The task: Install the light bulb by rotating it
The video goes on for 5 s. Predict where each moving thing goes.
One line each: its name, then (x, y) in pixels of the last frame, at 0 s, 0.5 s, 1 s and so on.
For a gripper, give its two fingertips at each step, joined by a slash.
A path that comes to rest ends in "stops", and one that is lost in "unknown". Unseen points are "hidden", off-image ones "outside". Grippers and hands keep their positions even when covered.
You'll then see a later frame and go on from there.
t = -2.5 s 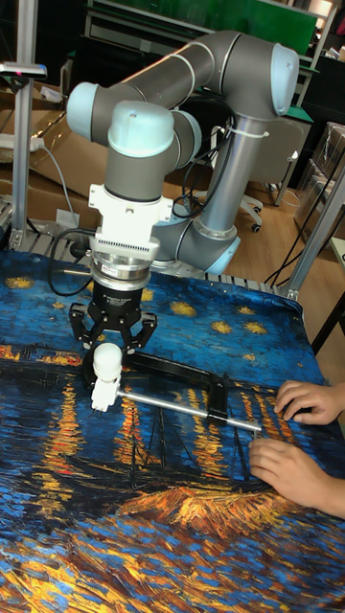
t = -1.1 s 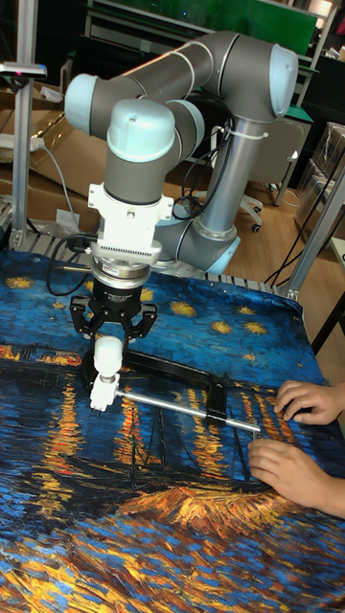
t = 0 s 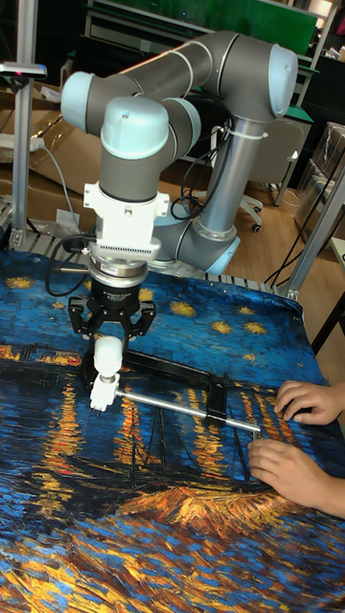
white light bulb: (108, 359) (108, 359) (107, 360) (106, 361) (104, 363) stops
black two-finger gripper: (93, 354)/(124, 357) (92, 355)/(123, 358) (92, 356)/(123, 358) (90, 357)/(121, 360) (87, 358)/(119, 363) (85, 359)/(119, 362) (83, 360)/(119, 360) (82, 361)/(120, 358) (83, 363)/(119, 360) (84, 365)/(119, 361) (84, 367)/(119, 362)

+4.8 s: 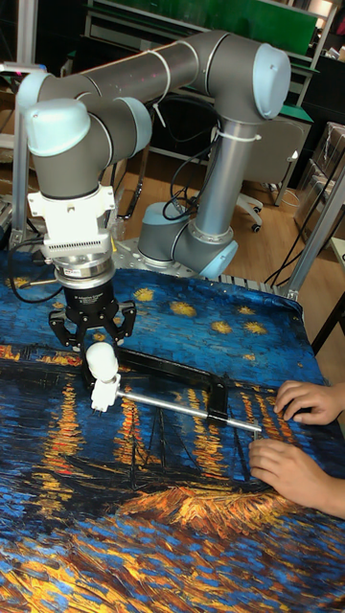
black two-finger gripper: (84, 367)/(119, 361) (85, 368)/(119, 364) (87, 369)/(120, 367) (88, 370)/(120, 370) (90, 367)/(121, 370) (91, 365)/(122, 370) (92, 363)/(123, 368) stops

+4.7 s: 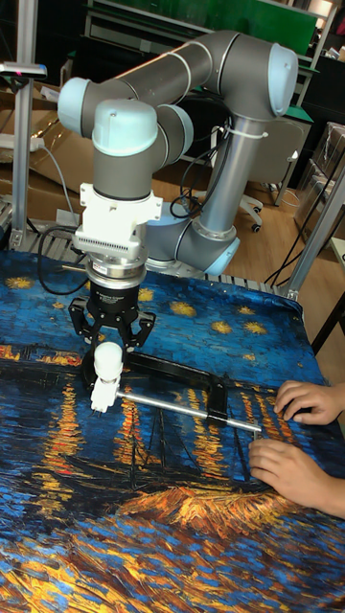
black two-finger gripper: (93, 361)/(125, 368) (94, 362)/(124, 370) (95, 363)/(126, 371) (98, 363)/(128, 371) (95, 358)/(132, 363) (95, 357)/(133, 360) (96, 361)/(131, 359) (97, 365)/(130, 359) (97, 367)/(129, 360) (98, 367)/(130, 362) (99, 368)/(130, 364)

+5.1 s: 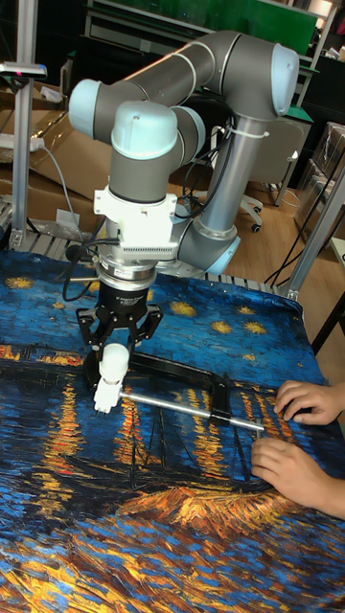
black two-finger gripper: (99, 368)/(130, 365) (98, 368)/(129, 366) (98, 368)/(128, 368) (97, 367)/(128, 370) (97, 364)/(128, 367) (97, 361)/(128, 365) (98, 357)/(128, 363) (97, 358)/(128, 364) (97, 359)/(128, 365) (97, 360)/(127, 366) (95, 363)/(126, 368)

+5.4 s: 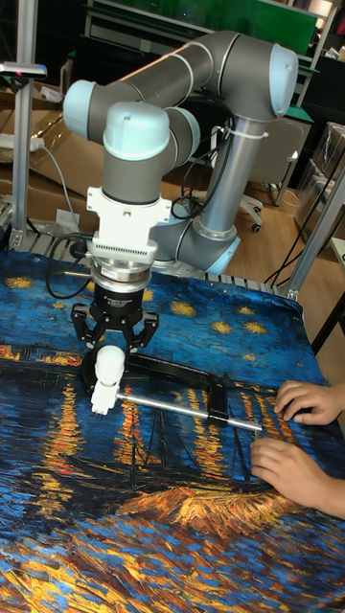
black two-finger gripper: (94, 366)/(125, 370) (95, 362)/(130, 363) (96, 356)/(136, 354) (96, 355)/(136, 346) (93, 360)/(130, 340) (94, 364)/(126, 341) (96, 368)/(123, 344) (98, 371)/(120, 347) (101, 370)/(120, 348) (103, 368)/(120, 349) (104, 369)/(120, 349)

